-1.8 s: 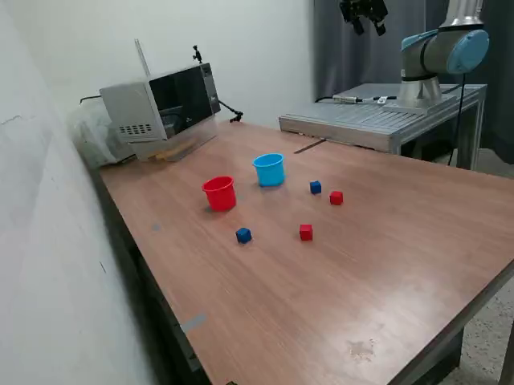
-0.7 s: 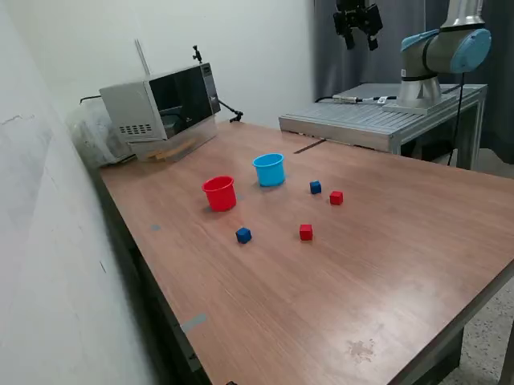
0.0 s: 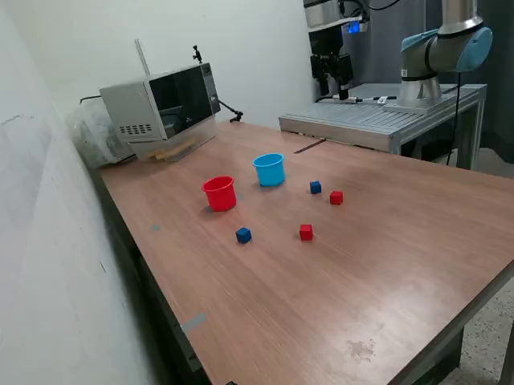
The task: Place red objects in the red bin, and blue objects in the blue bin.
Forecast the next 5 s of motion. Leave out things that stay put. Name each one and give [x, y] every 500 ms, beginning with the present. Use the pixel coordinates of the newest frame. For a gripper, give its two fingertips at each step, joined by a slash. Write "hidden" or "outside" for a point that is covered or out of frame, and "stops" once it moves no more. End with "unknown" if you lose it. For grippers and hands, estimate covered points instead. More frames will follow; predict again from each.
blue cube: [316, 187] [316, 187] [316, 187] [316, 187] [316, 187] [316, 187] [312, 187] [295, 171] [279, 154] [265, 141] hidden
gripper: [327, 96]/[344, 100] [324, 137]/[336, 144] [325, 165]/[335, 176] [316, 174]/[324, 185] [312, 175]/[321, 187] [316, 184]/[320, 189] [313, 187]/[313, 187] [292, 156]/[292, 156] [265, 136]/[265, 136] [267, 144]/[267, 144] [267, 141]/[270, 148]

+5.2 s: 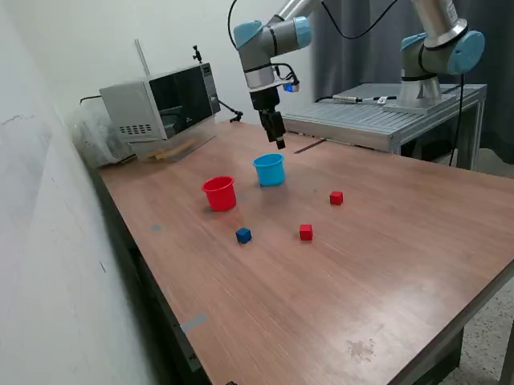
red cube: [337, 198] [337, 198] [337, 198] [337, 198] [337, 198] [330, 195] [312, 179] [284, 161] [249, 160] [214, 159] [208, 168]
gripper: [273, 142]/[281, 149] [308, 146]/[333, 148] [330, 166]/[361, 167] [332, 193]/[363, 194] [327, 195]/[358, 197] [330, 197]/[330, 197] [321, 183]/[321, 183] [283, 152]/[283, 152] [239, 141]/[239, 141] [210, 156]/[210, 156] [209, 170]/[209, 170]

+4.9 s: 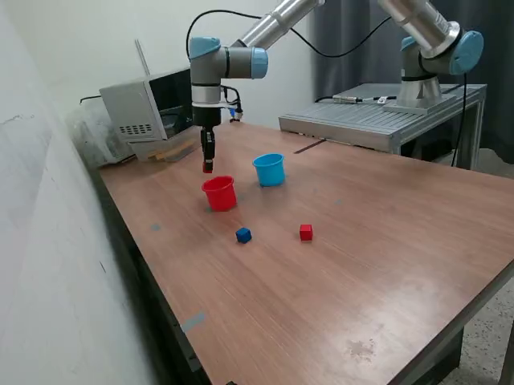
gripper: [209, 169]/[209, 169] [211, 171]/[211, 171] [217, 173]/[217, 173] [228, 166]/[237, 175] [262, 176]/[287, 182] [275, 185]/[304, 191] [281, 192]/[297, 205] [302, 204]/[326, 215] [291, 211]/[328, 214] [286, 215]/[325, 215] [290, 228]/[328, 227]

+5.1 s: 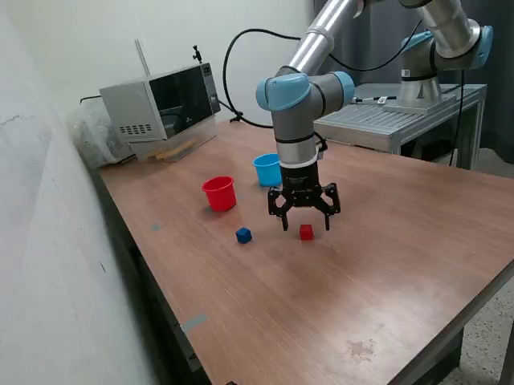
red cube: [306, 232] [306, 232] [304, 225] [286, 188] [250, 161] [218, 151] [210, 168] [211, 177] hidden hidden hidden
gripper: [289, 229]/[328, 229] [309, 235]/[309, 235] [306, 227]/[306, 227] [294, 187]/[294, 187] [244, 159]/[244, 159] [214, 149]/[214, 149] [210, 170]/[210, 170] [211, 179]/[211, 179] [205, 164]/[218, 173] [209, 164]/[226, 171] [223, 173]/[246, 176]

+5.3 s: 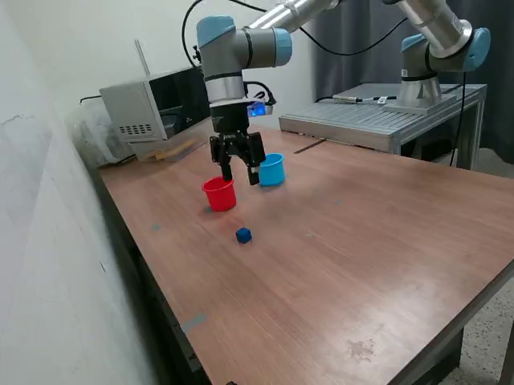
blue cube: [243, 235] [243, 235] [243, 235] [243, 235] [245, 236] [240, 233] [246, 193] [259, 154] [262, 141] [265, 142] [266, 144]
gripper: [230, 182]/[255, 185] [235, 209]/[260, 214] [236, 225]/[260, 231] [235, 229]/[258, 236] [244, 237]/[244, 237] [239, 234]/[239, 234] [240, 193]/[240, 193] [260, 152]/[260, 152] [257, 139]/[257, 139] [265, 144]/[265, 144] [263, 145]/[263, 145]

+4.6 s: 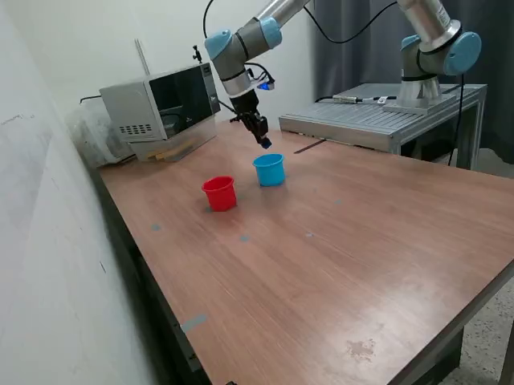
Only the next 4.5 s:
gripper: [264, 144]/[264, 144] [264, 146]/[264, 146] [266, 147]/[266, 147] [259, 136]/[275, 142] [287, 95]/[305, 98] [322, 56]/[343, 55] [359, 32]/[383, 28] [363, 30]/[388, 26] stops

